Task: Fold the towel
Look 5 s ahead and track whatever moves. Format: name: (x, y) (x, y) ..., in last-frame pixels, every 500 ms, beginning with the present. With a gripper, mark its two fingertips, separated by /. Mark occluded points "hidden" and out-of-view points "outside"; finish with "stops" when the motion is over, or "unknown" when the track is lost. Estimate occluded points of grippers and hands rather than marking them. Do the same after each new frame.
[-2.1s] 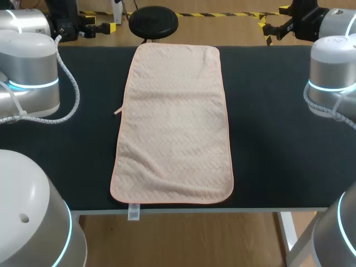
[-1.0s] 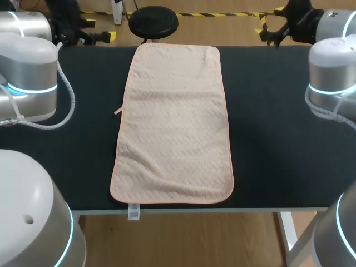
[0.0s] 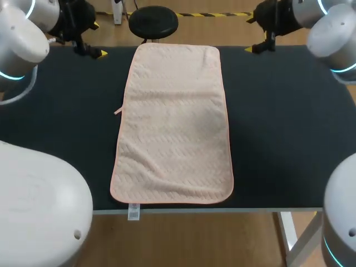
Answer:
pink towel: (174, 126) (174, 126) (174, 126) (174, 126) (174, 126) (174, 126) (174, 126) (174, 126) (174, 126) (174, 124) (174, 118)
left gripper: (107, 53)/(99, 26) (113, 70)/(110, 44) (119, 86)/(121, 62) (125, 100)/(130, 78) (129, 106)/(133, 85) (130, 109)/(135, 88) (132, 112)/(135, 91) (133, 115)/(136, 94) (133, 111)/(134, 99) (133, 104)/(134, 102) (131, 85)/(132, 83)
right gripper: (245, 50)/(246, 22) (236, 66)/(237, 40) (228, 81)/(227, 59) (220, 95)/(219, 76) (218, 103)/(215, 84) (217, 108)/(215, 89) (217, 111)/(215, 91) (218, 112)/(215, 93) (217, 108)/(216, 97) (217, 102)/(217, 100) (221, 84)/(221, 82)

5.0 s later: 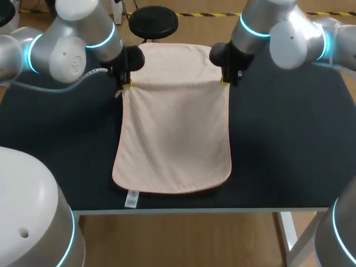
pink towel: (174, 118) (175, 105) (178, 62) (182, 54) (186, 46) (189, 57) (189, 84) (188, 96) (188, 97) (188, 97) (187, 100)
left gripper: (131, 85)/(132, 83) (127, 47)/(128, 45) (128, 3)/(130, 1) (131, 4)/(132, 2) (134, 6)/(135, 4) (133, 28)/(135, 25) (134, 64)/(135, 62) (137, 78)/(138, 76) (140, 78)/(140, 76) (142, 78)/(142, 76) (143, 76)/(140, 59)
right gripper: (221, 84)/(221, 82) (225, 49)/(224, 47) (234, 6)/(234, 3) (239, 3)/(239, 2) (244, 1)/(244, 1) (245, 18)/(244, 15) (245, 55)/(244, 52) (239, 68)/(238, 65) (237, 74)/(236, 72) (235, 72)/(234, 70) (235, 76)/(233, 59)

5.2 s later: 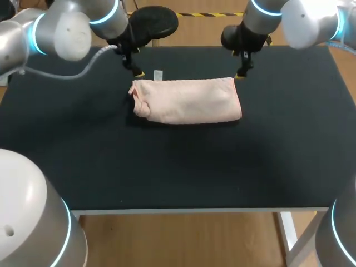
left gripper: (144, 75)/(139, 52) (131, 76)/(128, 53) (117, 76)/(118, 53) (120, 76)/(121, 55) stops
right gripper: (235, 78)/(232, 55) (236, 76)/(234, 51) (236, 73)/(235, 47) (246, 75)/(238, 49) (244, 73)/(238, 48) (229, 76)/(234, 52) (226, 73)/(242, 58) (227, 81)/(244, 78) (227, 87)/(245, 92) (227, 93)/(244, 98) (226, 95)/(243, 102)

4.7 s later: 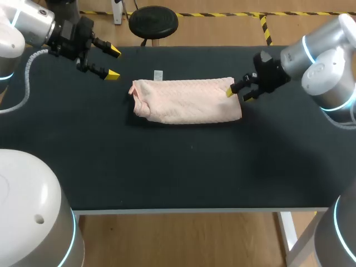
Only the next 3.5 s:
pink towel: (187, 101) (187, 101) (187, 101) (187, 101) (186, 99) (177, 98) (163, 97) (159, 98)
right gripper: (227, 95)/(244, 101) (225, 95)/(241, 102) (221, 97)/(237, 105) (220, 99)/(227, 103) (220, 92)/(224, 95) (193, 87)/(196, 89) (160, 87)/(163, 88) (142, 78)/(145, 81)

